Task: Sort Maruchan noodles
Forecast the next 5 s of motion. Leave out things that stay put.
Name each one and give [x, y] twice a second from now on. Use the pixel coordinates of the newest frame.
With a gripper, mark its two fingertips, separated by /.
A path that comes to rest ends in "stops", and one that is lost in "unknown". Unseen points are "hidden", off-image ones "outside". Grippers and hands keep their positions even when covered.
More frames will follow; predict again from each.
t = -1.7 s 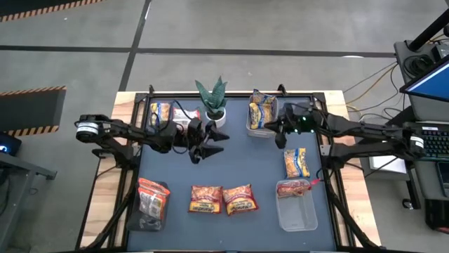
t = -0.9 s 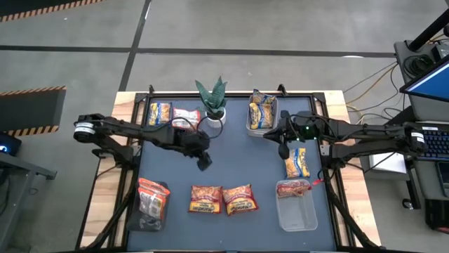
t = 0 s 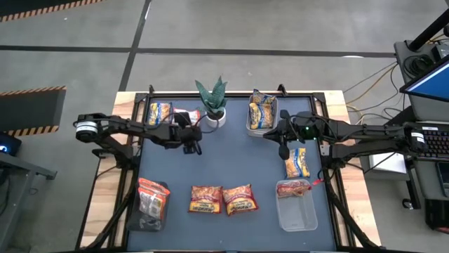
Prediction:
orange Maruchan noodle packet: [186, 119] [186, 119] [186, 119] [197, 134] [212, 156] [217, 164] stops
robot's left gripper: [192, 124]/[194, 134] [191, 123]/[193, 131] [192, 127]/[192, 128] [200, 142]/[200, 142] [216, 159]/[216, 159] [215, 159]/[215, 159] [211, 168]/[211, 168] [210, 169]/[210, 169] [207, 169]/[207, 169] stops
robot's right gripper: [263, 136]/[263, 136] [263, 137]/[263, 137] [263, 137]/[263, 137] [262, 139]/[262, 139] [258, 142]/[258, 141] [247, 150]/[247, 150] [239, 150]/[239, 150] [233, 154]/[235, 150] [224, 159]/[229, 151] [221, 161]/[226, 153] [219, 161]/[224, 152]

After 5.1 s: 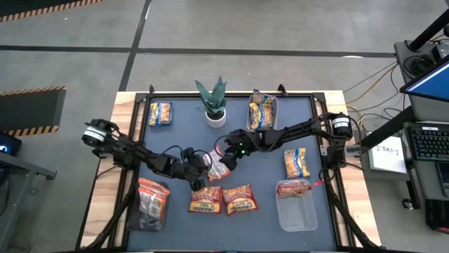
orange Maruchan noodle packet: [216, 164] [216, 167] [215, 169] [216, 163] [219, 153] [228, 151] [232, 149] [233, 152] [231, 155] [229, 157] [227, 159]
robot's left gripper: [207, 168]/[207, 168] [207, 168]/[207, 168] [208, 168]/[208, 168] [208, 168]/[208, 168] [209, 162]/[209, 162] [213, 164]/[213, 167] [216, 146]/[217, 153] [223, 148]/[224, 156] [223, 153]/[222, 163] [214, 152]/[209, 163] [216, 151]/[210, 162]
robot's right gripper: [219, 161]/[224, 152] [216, 167]/[220, 159] [214, 168]/[216, 163] [214, 165]/[215, 161] [220, 154]/[220, 148] [231, 150]/[230, 146] [237, 152]/[232, 154] [235, 155]/[230, 159] [236, 161]/[231, 165] [234, 163]/[230, 168] [231, 163]/[227, 168]

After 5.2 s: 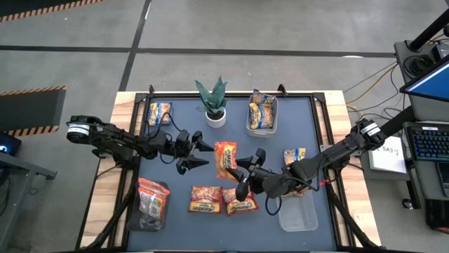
orange Maruchan noodle packet: [226, 160] [222, 158] [218, 157] [216, 155] [215, 153] [217, 145] [220, 137] [218, 120] [223, 129] [223, 142] [207, 164]
robot's left gripper: [215, 151]/[209, 162] [216, 152]/[210, 164] [217, 151]/[211, 163] [217, 152]/[213, 158] [217, 150]/[214, 156] [218, 141]/[216, 146] [217, 133]/[215, 137] [215, 117]/[214, 121] [221, 123]/[220, 128] [223, 136]/[222, 141] [208, 160]/[206, 167]
robot's right gripper: [231, 162]/[227, 168] [225, 162]/[222, 169] [224, 156]/[221, 163] [224, 155]/[221, 162] [226, 154]/[221, 161] [226, 155]/[223, 159] [227, 158]/[223, 160] [228, 157]/[228, 153] [244, 149]/[244, 146] [251, 153]/[251, 150] [238, 168]/[238, 162]

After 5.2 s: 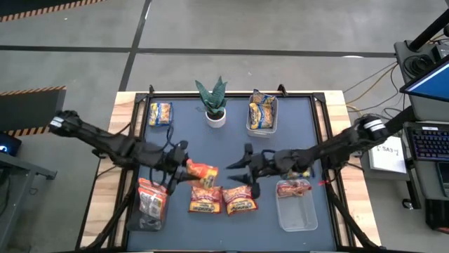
orange Maruchan noodle packet: [201, 174] [182, 191] [170, 195] [169, 188] [169, 184] [170, 183] [171, 182] [171, 182] [173, 183] [170, 186] [159, 194]
robot's left gripper: [202, 170]/[201, 176] [185, 189]/[184, 196] [175, 192]/[174, 200] [173, 184]/[172, 191] [174, 180]/[173, 188] [174, 180]/[173, 187] [175, 177]/[175, 185] [175, 176]/[175, 185] [171, 169]/[170, 186] [161, 156]/[159, 175] [157, 151]/[154, 171]
robot's right gripper: [227, 178]/[226, 170] [197, 197]/[196, 188] [179, 197]/[180, 189] [180, 192]/[181, 184] [180, 192]/[182, 182] [181, 195]/[181, 184] [179, 190]/[179, 181] [179, 187]/[179, 183] [179, 186]/[179, 182] [176, 185]/[176, 182] [159, 196]/[159, 192]

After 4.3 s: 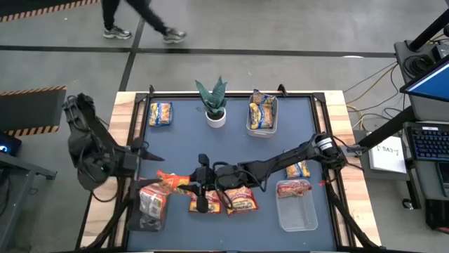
orange Maruchan noodle packet: [174, 183] [163, 191] [153, 198] [149, 204] [147, 213] [146, 218] stops
robot's left gripper: [165, 161]/[163, 179] [158, 152]/[155, 171] [157, 151]/[155, 170] [158, 152]/[155, 171] [158, 152]/[155, 171] [164, 181]/[159, 198] [142, 209]/[137, 222] [138, 201]/[134, 214] stops
robot's right gripper: [179, 184]/[179, 181] [168, 190]/[168, 186] [153, 200]/[153, 197] [154, 201]/[155, 197] [155, 203]/[156, 197] [166, 208]/[166, 204] [183, 210]/[183, 208] [187, 207]/[187, 205] [193, 205]/[193, 203] [200, 200]/[200, 198] [207, 198]/[207, 195]

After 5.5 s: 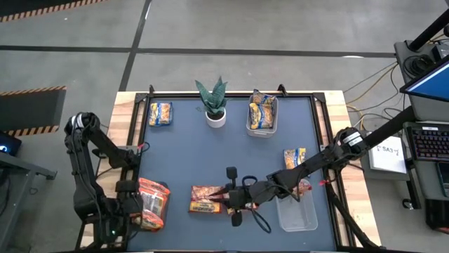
robot's left gripper: [140, 202]/[139, 215] [138, 210]/[138, 210] [133, 208]/[133, 208] [139, 206]/[139, 206] [144, 213]/[144, 213] [151, 212]/[151, 216] [147, 207]/[147, 213] [173, 196]/[173, 199] [182, 185]/[182, 186] [194, 202]/[194, 202] [202, 202]/[202, 202]
robot's right gripper: [210, 198]/[210, 196] [210, 198]/[210, 196] [210, 198]/[210, 196] [210, 198]/[210, 196] [210, 198]/[210, 196] [210, 198]/[210, 196] [210, 198]/[210, 196] [212, 197]/[212, 195] [217, 187]/[217, 185] [224, 203]/[224, 202] [229, 204]/[229, 202]

